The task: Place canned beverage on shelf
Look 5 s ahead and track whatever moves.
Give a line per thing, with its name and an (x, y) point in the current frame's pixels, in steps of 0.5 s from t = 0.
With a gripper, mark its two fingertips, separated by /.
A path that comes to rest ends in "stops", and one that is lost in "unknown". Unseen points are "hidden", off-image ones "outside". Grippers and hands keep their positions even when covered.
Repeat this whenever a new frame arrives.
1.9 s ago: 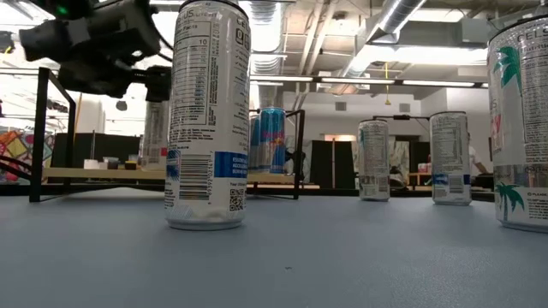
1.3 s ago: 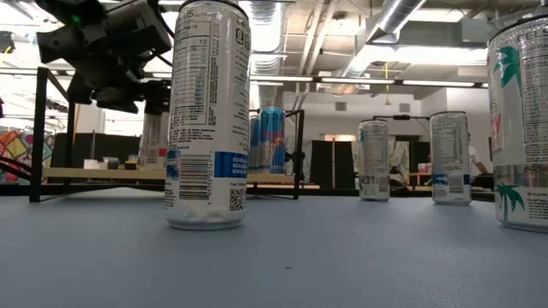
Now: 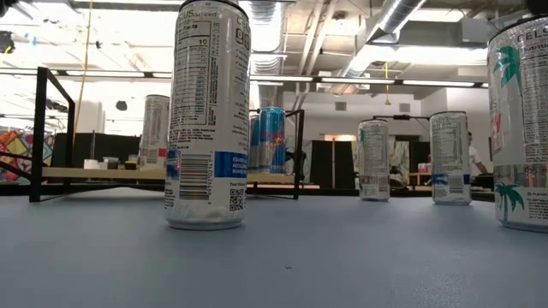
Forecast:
white and red Celsius can: (156, 133) (156, 133) (156, 133) (156, 133) (156, 133) (156, 133) (156, 133) (158, 134) (114, 149) (74, 147) (60, 148)
left gripper: outside outside outside (172, 56)/(207, 53) (170, 72)/(206, 69) (166, 88)/(204, 86) (163, 97)/(200, 96) (167, 110)/(200, 108) (158, 107)/(197, 105) outside outside

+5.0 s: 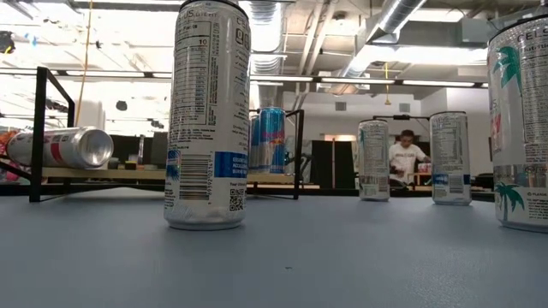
white and red Celsius can: (60, 148) (59, 148) (59, 148) (59, 148) (59, 148) (58, 149) (57, 149) (60, 149) (87, 152) (118, 159) (115, 154)
right gripper: outside (168, 19)/(197, 27) (108, 47)/(145, 58) (68, 81)/(109, 93) (66, 106)/(107, 116) (59, 121)/(102, 129) (59, 134)/(96, 139) (71, 141)/(93, 145) (100, 149)/(120, 151) (142, 177)/(159, 173) (138, 170)/(155, 168)

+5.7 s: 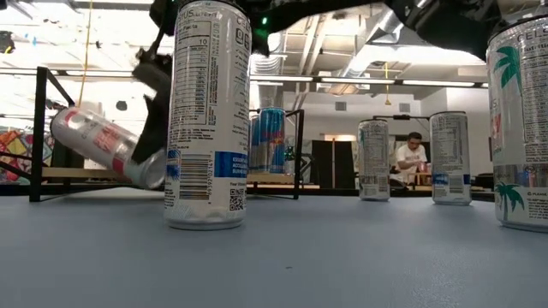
white and red Celsius can: (110, 147) (136, 52) hidden hidden hidden hidden hidden hidden hidden hidden hidden
right gripper: (133, 162)/(151, 161) (157, 63)/(173, 67) (223, 25)/(236, 29) outside outside outside outside outside outside outside outside

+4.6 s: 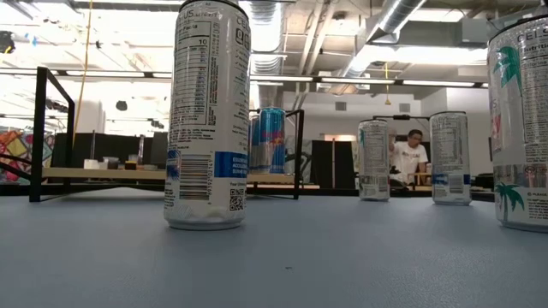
white and red Celsius can: hidden hidden hidden (180, 86) (182, 99) (182, 115) (178, 129) (176, 134) (180, 134) hidden hidden
left gripper: outside outside outside (168, 77)/(195, 75) (169, 88)/(197, 87) (170, 102)/(197, 101) (168, 115)/(194, 113) (167, 121)/(193, 120) (170, 121)/(196, 120) (176, 120)/(203, 119) (176, 120)/(203, 119)

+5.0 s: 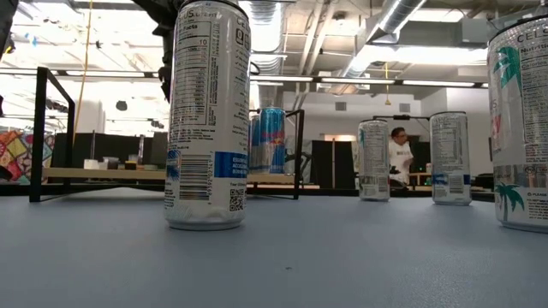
left gripper: (176, 120)/(203, 119) (176, 120)/(204, 119) (176, 120)/(205, 119) (175, 119)/(206, 118) (173, 114)/(207, 114) (171, 108)/(207, 107) outside outside outside outside outside
right gripper: outside outside outside outside outside outside outside outside (201, 56)/(226, 62) (205, 71)/(229, 74) (233, 19)/(260, 23)

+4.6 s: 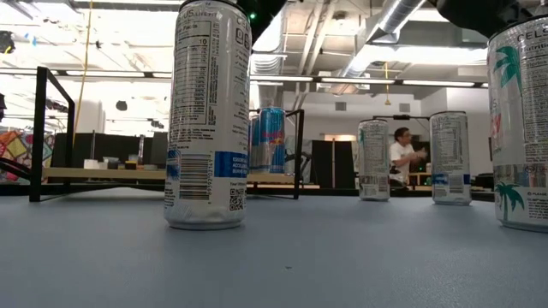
right gripper: (205, 74)/(230, 77) (240, 5)/(268, 9) outside outside outside outside outside outside outside outside outside

